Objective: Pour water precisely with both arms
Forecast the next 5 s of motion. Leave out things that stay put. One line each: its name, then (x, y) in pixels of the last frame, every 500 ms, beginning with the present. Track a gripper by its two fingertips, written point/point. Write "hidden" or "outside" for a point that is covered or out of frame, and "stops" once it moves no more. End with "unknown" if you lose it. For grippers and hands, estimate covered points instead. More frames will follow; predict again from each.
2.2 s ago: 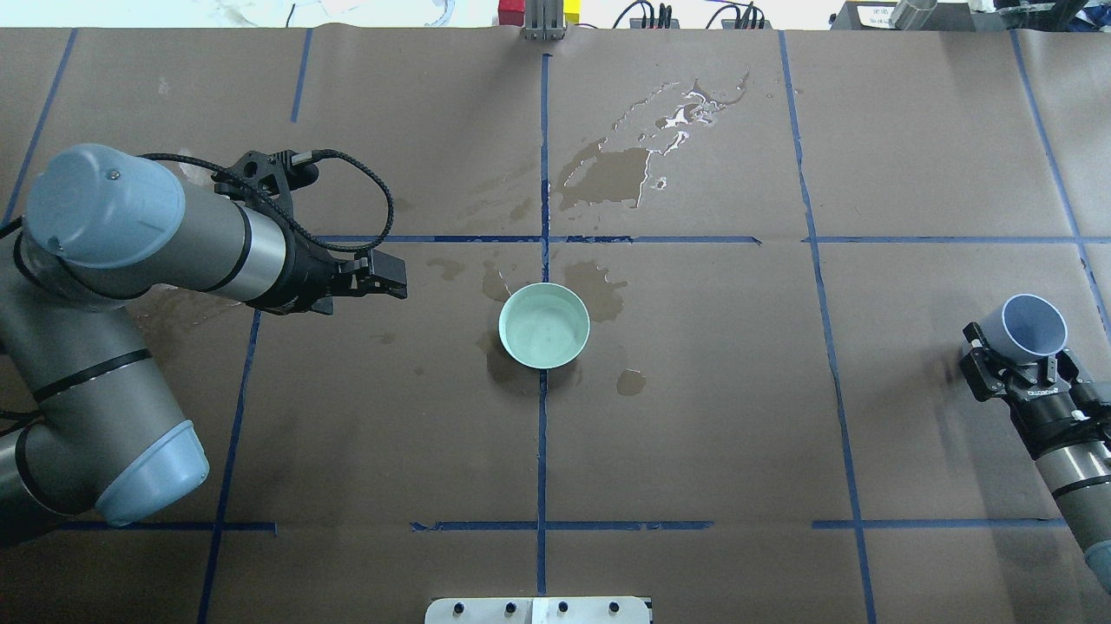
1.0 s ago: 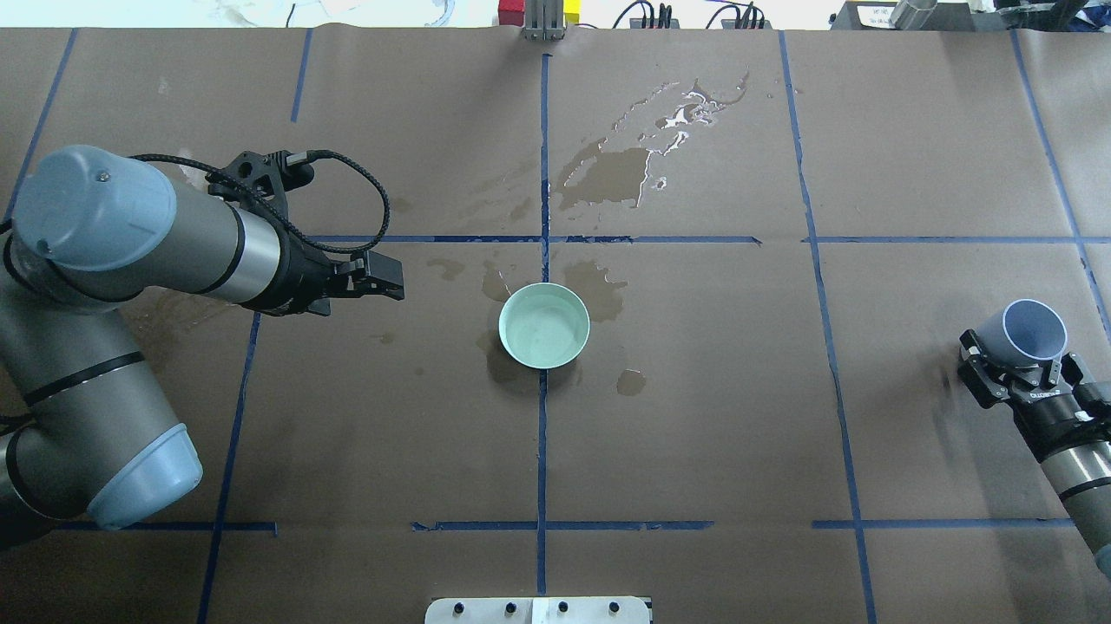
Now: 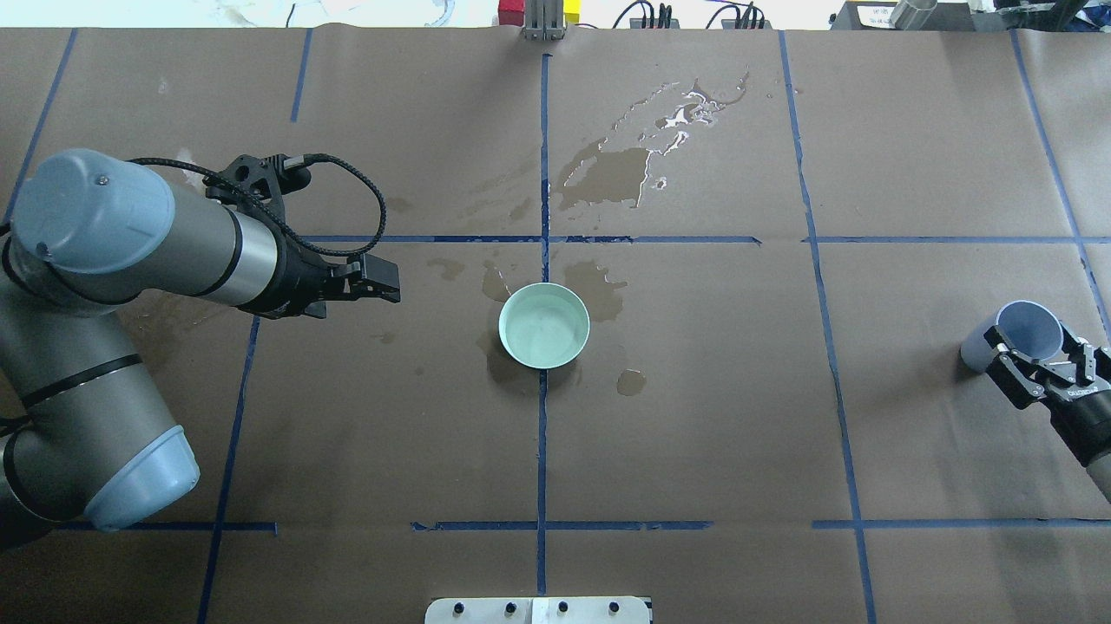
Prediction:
robot's left gripper: (328, 309)/(395, 294) (328, 309)/(395, 295) (328, 309)/(395, 294) (322, 310)/(389, 296) (257, 300)/(326, 286) (201, 286)/(275, 280) (305, 332)/(380, 328) (411, 355)/(479, 343) (436, 359)/(501, 346) (459, 357)/(519, 343) (478, 352)/(525, 341)
robot's right gripper: (992, 329)/(1052, 326) (1012, 322)/(1073, 319) (1032, 307)/(1095, 304) (1072, 280)/outside outside outside outside outside outside outside outside

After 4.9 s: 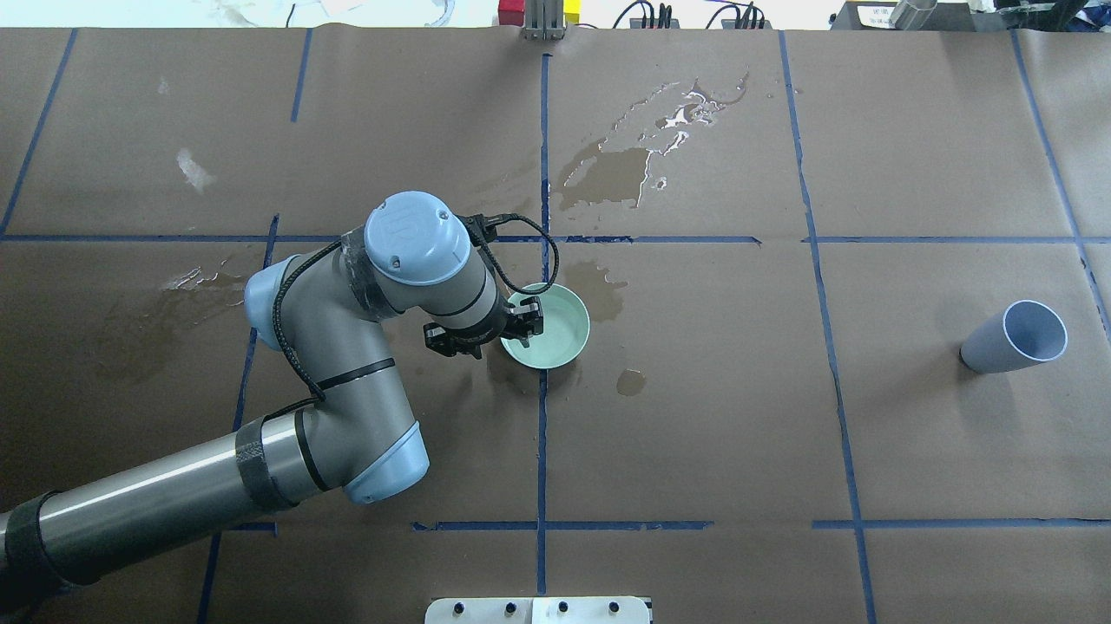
light green bowl: (543, 326) (543, 326) (508, 316) (473, 307) (376, 306) (240, 309) (135, 313) (100, 327) (89, 331) stops
robot's left gripper: (476, 353)/(526, 341) (494, 350)/(511, 346) (503, 337)/(505, 337) (453, 315)/(455, 315) (353, 305)/(354, 305) (211, 306)/(213, 307) (103, 307)/(104, 308) (72, 325)/(74, 325) (61, 329)/(63, 329) (23, 311)/(50, 314) outside

